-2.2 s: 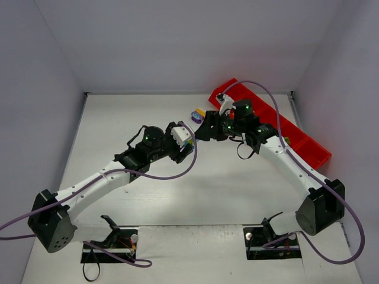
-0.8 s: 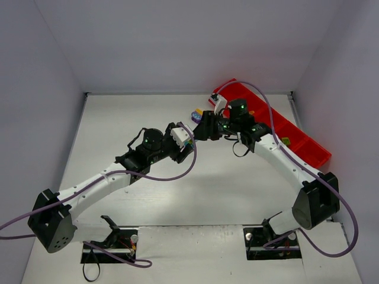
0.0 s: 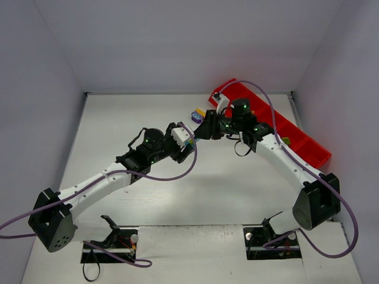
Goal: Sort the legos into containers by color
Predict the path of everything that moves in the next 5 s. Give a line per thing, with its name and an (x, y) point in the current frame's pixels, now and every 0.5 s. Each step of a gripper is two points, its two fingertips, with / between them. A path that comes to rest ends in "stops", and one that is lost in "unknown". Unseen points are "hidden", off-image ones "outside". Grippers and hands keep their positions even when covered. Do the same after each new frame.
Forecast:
small teal lego brick: (197, 139) (198, 140) (199, 140) (202, 140) (208, 137) hidden (304, 156) (304, 163) hidden hidden (304, 160)
robot's right gripper: (193, 135)/(197, 134) (195, 135)/(199, 134) (195, 135)/(200, 134) (198, 136)/(202, 135) (214, 132)/(219, 131) (287, 138)/(293, 142) (306, 151)/(311, 156) (293, 139)/(308, 150) (220, 128)/(233, 129) (196, 138)/(206, 135) (193, 138)/(196, 137)

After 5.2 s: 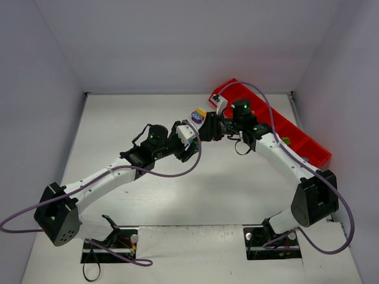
lime green lego brick: (197, 141) (237, 131) (271, 132) (284, 143) (287, 146) stops
large teal lego brick: (194, 144) (192, 149) (190, 151) (189, 151) (190, 148) (192, 144) (196, 141) (216, 136) (292, 146) (302, 158) (303, 164)
robot's left gripper: (190, 137)/(198, 148) (189, 144)/(196, 155) (185, 146)/(193, 157) (184, 145)/(193, 156) (185, 141)/(193, 153) (186, 135)/(194, 148) (185, 135)/(194, 147) (181, 132)/(195, 148) (176, 140)/(193, 150) (173, 140)/(190, 150) (177, 132)/(194, 140)
robot's right gripper: (193, 137)/(197, 137) (234, 119)/(239, 119) (278, 127)/(285, 129) (273, 131)/(290, 139) (212, 128)/(225, 129) (185, 142)/(195, 139) (186, 143)/(190, 142) (211, 135)/(217, 135) (295, 141)/(301, 146) (302, 151)/(311, 158) (289, 137)/(304, 148)

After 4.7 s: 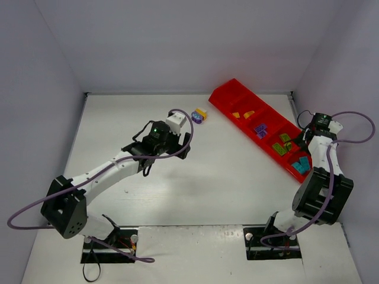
rounded purple lego with blue print: (197, 117) (197, 117) (197, 117) (197, 117) (199, 112) (201, 109) (201, 109) (201, 109) hidden hidden hidden
long yellow lego brick: (201, 114) (201, 114) (201, 114) (201, 114) (206, 111) (209, 109) (209, 109) (209, 109) hidden hidden hidden
small white lego brick: (204, 111) hidden (204, 111) (204, 111) (209, 108) (212, 107) (212, 107) hidden hidden hidden hidden
robot's left gripper: (172, 140)/(189, 148) (184, 117)/(200, 126) (187, 115)/(200, 124) (189, 115)/(202, 124) (193, 118)/(196, 121) (185, 121)/(194, 127) (167, 120)/(184, 121) (143, 146)/(162, 144) (136, 156)/(155, 153) (133, 159)/(153, 156) (132, 162)/(152, 159)
robot's right gripper: (300, 146)/(315, 158) (271, 126)/(288, 135) (257, 131)/(273, 138) (255, 133)/(271, 139) (254, 135)/(270, 141) (247, 133)/(262, 139) (211, 122)/(227, 118) (204, 120)/(216, 113) (196, 115)/(208, 108) (194, 112)/(204, 105) (192, 112)/(199, 107)

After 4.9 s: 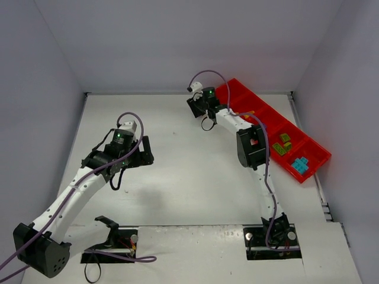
robot's left gripper: (132, 161)/(152, 158) (132, 164)/(152, 161) (132, 164)/(152, 161) (132, 164)/(152, 161) (131, 165)/(151, 162) (130, 166)/(150, 163) (133, 163)/(152, 159) (136, 161)/(155, 158) (139, 161)/(158, 158) (140, 159)/(159, 157) (136, 161)/(156, 158)
robot's right gripper: (192, 112)/(199, 107) (190, 128)/(197, 122) (189, 128)/(200, 122) (185, 121)/(198, 119) (187, 116)/(197, 117) (188, 117)/(196, 117) (222, 105)/(231, 105) (262, 115)/(270, 117) (254, 118)/(269, 121) (210, 102)/(223, 98) (199, 118)/(209, 115)

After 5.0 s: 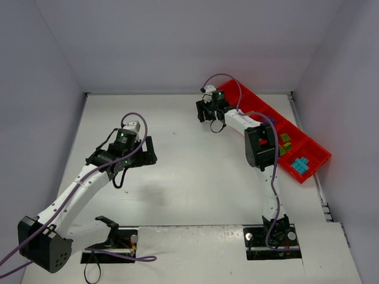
long yellow lego brick: hidden (203, 108) (200, 120) (195, 127) (194, 123) (194, 119) (192, 120) (191, 126) (188, 135) (184, 147) (184, 150)
small white lego brick: hidden hidden hidden hidden hidden (195, 114) (195, 115) (194, 120) (192, 131) (189, 144) (189, 146)
robot's left gripper: (136, 161)/(155, 158) (135, 161)/(155, 159) (138, 158)/(157, 155) (160, 143)/(174, 136) (175, 126)/(185, 119) (182, 121)/(192, 115) (187, 118)/(193, 113) (189, 118)/(192, 116) (185, 127)/(189, 130) (184, 141)/(186, 146) (184, 144)/(186, 150)
robot's right gripper: (199, 118)/(209, 114) (200, 114)/(207, 112) (201, 125)/(205, 124) (197, 127)/(201, 125) (193, 125)/(197, 123) (193, 125)/(197, 123) (192, 127)/(196, 124) (189, 130)/(199, 122) (193, 140)/(202, 129) (192, 147)/(196, 134) (189, 156)/(190, 143)

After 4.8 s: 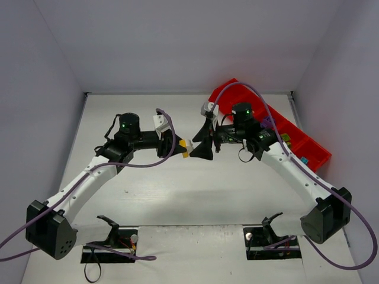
long yellow lego brick: (184, 149) (184, 152) (182, 152) (177, 150) (175, 150) (177, 147) (183, 133) (187, 121) (188, 121) (201, 114) hidden
small white lego brick: (189, 146) (188, 148) (193, 150) hidden hidden (223, 97) hidden (237, 96) (237, 96) hidden (237, 96)
robot's left gripper: (184, 143)/(186, 148) (185, 147)/(186, 152) (183, 147)/(184, 153) (179, 144)/(181, 148) (172, 141)/(176, 144) (172, 145)/(176, 147) (179, 127)/(183, 127) (182, 117)/(186, 116) (186, 119)/(189, 118) (174, 123)/(188, 119) (137, 144)/(156, 141)
robot's right gripper: (190, 154)/(192, 141) (185, 155)/(186, 146) (190, 153)/(191, 147) (208, 123)/(212, 119) (224, 92)/(230, 91) (216, 91)/(229, 88) (211, 99)/(222, 91) (192, 130)/(201, 117) (188, 127)/(193, 120) (196, 120)/(199, 117) (236, 109)/(241, 109)

